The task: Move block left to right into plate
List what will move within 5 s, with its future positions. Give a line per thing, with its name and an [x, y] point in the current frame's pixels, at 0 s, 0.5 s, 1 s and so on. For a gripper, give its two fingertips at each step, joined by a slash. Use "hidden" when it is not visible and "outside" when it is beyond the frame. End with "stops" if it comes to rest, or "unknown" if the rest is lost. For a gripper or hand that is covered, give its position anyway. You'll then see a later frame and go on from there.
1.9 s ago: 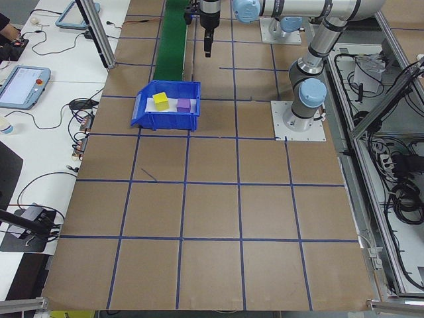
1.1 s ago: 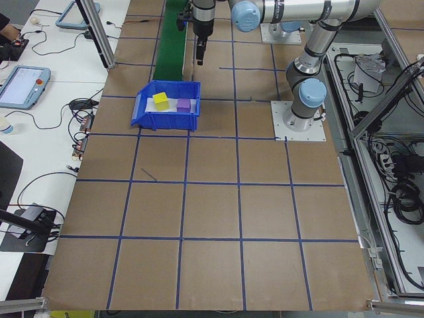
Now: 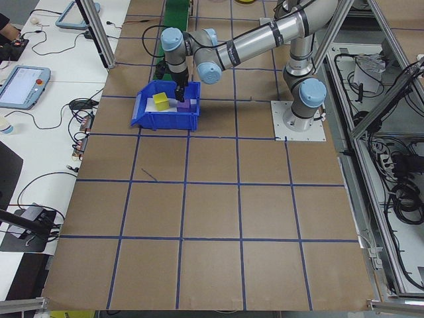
purple block: [184, 105] [184, 105] [183, 104] [176, 86] [171, 73] [168, 69] [168, 67] [168, 66] [168, 62] [169, 57] [169, 53]
right gripper: [181, 102]/[181, 95] [181, 107]/[181, 99] [180, 109]/[181, 101] [172, 90]/[176, 83] [168, 77]/[173, 70] [166, 72]/[170, 65] [164, 72]/[169, 64] [163, 75]/[169, 65] [161, 87]/[171, 77] [159, 100]/[172, 89] [156, 105]/[171, 94]

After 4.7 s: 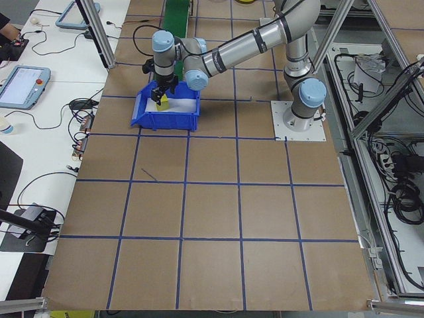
purple block: [169, 56] [170, 51] [170, 47] [171, 44] [172, 40] [172, 37] [172, 33] [173, 29] [173, 26] [174, 22] [174, 19]
yellow block: [161, 101] [161, 101] [161, 101] [161, 101] [160, 102] [159, 103] [159, 103] [160, 103] [159, 98] [159, 84] [163, 68]
right gripper: [158, 104]/[173, 93] [156, 105]/[170, 95] [153, 106]/[169, 96] [153, 108]/[168, 98] [151, 108]/[167, 98] [150, 108]/[166, 99] [151, 107]/[167, 99] [153, 106]/[168, 99] [153, 101]/[167, 94] [154, 87]/[167, 79] [159, 70]/[171, 62]
left gripper: outside outside outside outside outside outside outside [174, 6]/[176, 1] [174, 7]/[176, 2] [174, 10]/[177, 4] [174, 15]/[177, 8]

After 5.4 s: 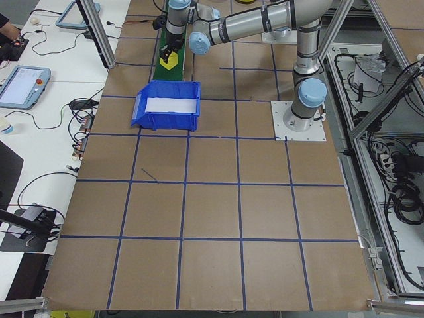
yellow block: [168, 60] [168, 62] [168, 64] [168, 65] [168, 60] [169, 56] [169, 52] [170, 48] [170, 44] [171, 41] [171, 37]
right gripper: [165, 63]/[175, 56] [167, 61]/[179, 54] [170, 60]/[182, 53] [177, 58]/[190, 50] [195, 55]/[207, 44] [197, 58]/[208, 45] [200, 58]/[207, 46] stops

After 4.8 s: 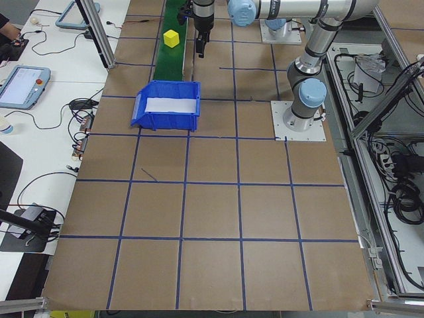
yellow block: [171, 38] [172, 35] [172, 31] [173, 28] [173, 24] [174, 21] [174, 18] [174, 16] [174, 13] [175, 11] [176, 9]

